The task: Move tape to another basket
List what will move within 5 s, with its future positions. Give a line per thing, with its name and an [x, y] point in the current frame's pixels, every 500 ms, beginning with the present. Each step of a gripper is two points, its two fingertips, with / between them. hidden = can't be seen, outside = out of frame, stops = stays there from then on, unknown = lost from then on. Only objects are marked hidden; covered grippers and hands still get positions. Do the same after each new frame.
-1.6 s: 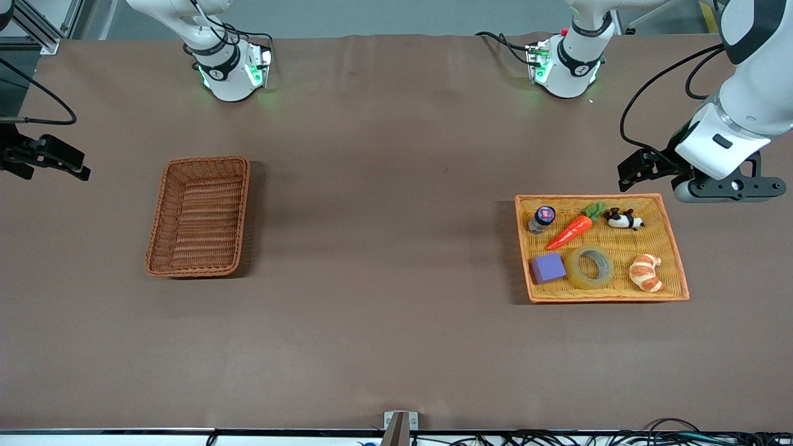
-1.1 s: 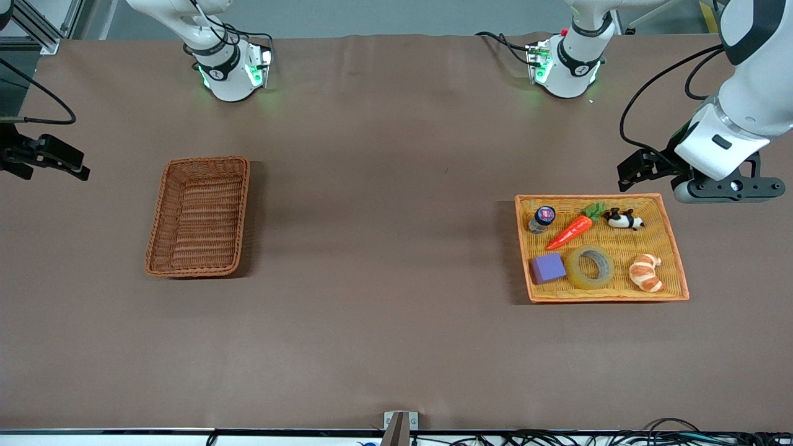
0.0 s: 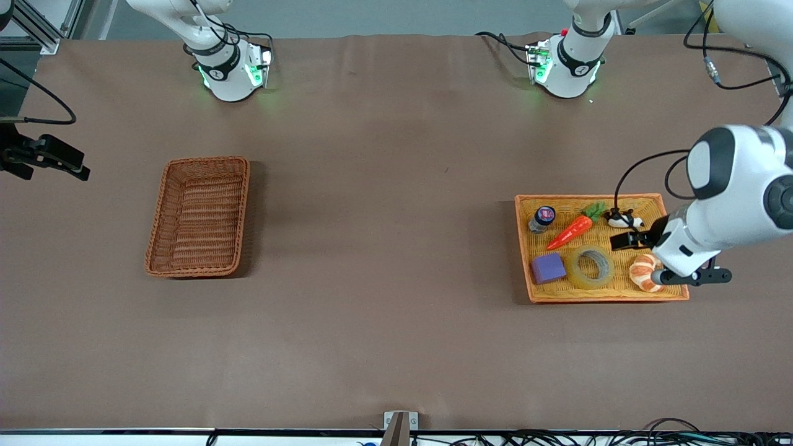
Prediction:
yellowish tape roll: [590, 268] [590, 268] [590, 268] [590, 268] [591, 269] [555, 258] [493, 239] [431, 220] hidden hidden hidden
robot's left gripper: [614, 247]/[653, 246] [598, 262]/[631, 260] [590, 266]/[622, 265] [585, 265]/[615, 264] [595, 266]/[609, 266] [621, 268]/[630, 268] [555, 244]/[564, 246] [442, 221]/[450, 222] [393, 217]/[400, 219] [376, 220]/[385, 223] [382, 232]/[415, 240]

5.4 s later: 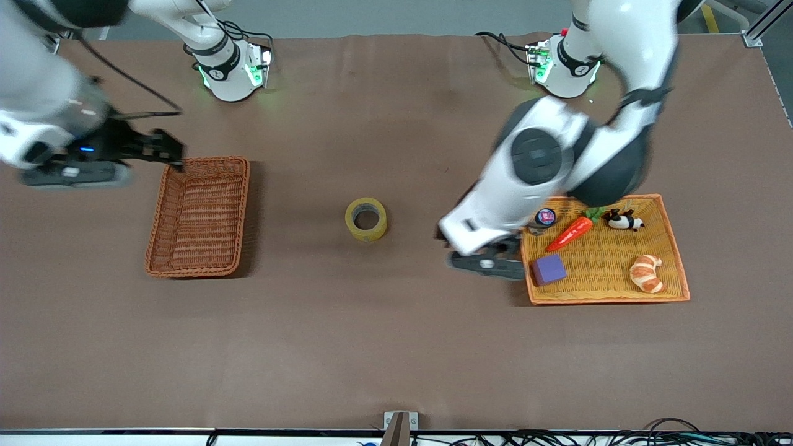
yellowish tape roll: [365, 219] [365, 219] [365, 219] [365, 219] [365, 219] [365, 219] [363, 217] [264, 221] [180, 224] [191, 221] [201, 219]
robot's left gripper: [447, 242]/[490, 251] [540, 238]/[588, 238] [596, 209]/[645, 208] [617, 199]/[665, 200] [619, 186]/[667, 188] [620, 179]/[668, 181] [632, 180]/[680, 180] [635, 179]/[683, 179] [639, 179]/[687, 179] [642, 181]/[692, 180] [643, 185]/[693, 187]
robot's right gripper: [129, 172]/[179, 168] [266, 196]/[306, 192] [332, 212]/[366, 208] [336, 219]/[368, 214] [335, 224]/[366, 220] [341, 224]/[357, 223] [341, 218]/[349, 219] [227, 220]/[237, 220] [149, 230]/[158, 229] [169, 220]/[177, 219] [183, 222]/[191, 220]

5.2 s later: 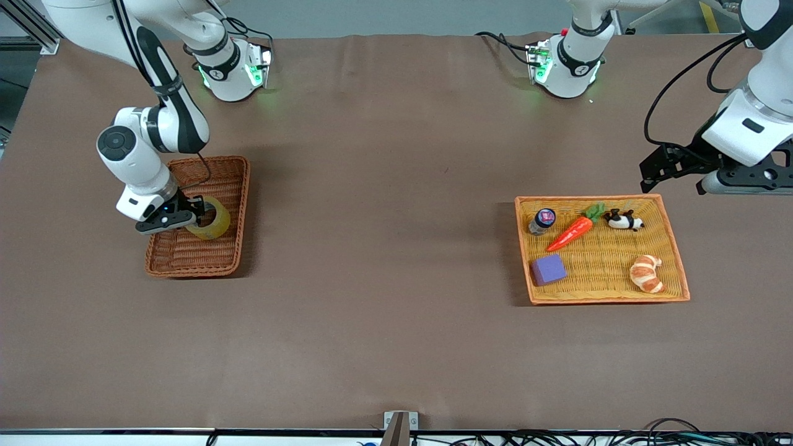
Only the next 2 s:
robot's left gripper: [645, 189]/[696, 190] [649, 191]/[700, 192] [649, 176]/[701, 177] stops
robot's right gripper: [177, 226]/[196, 222] [120, 222]/[160, 216] [53, 193]/[103, 193] [7, 164]/[63, 166] [15, 146]/[70, 148]

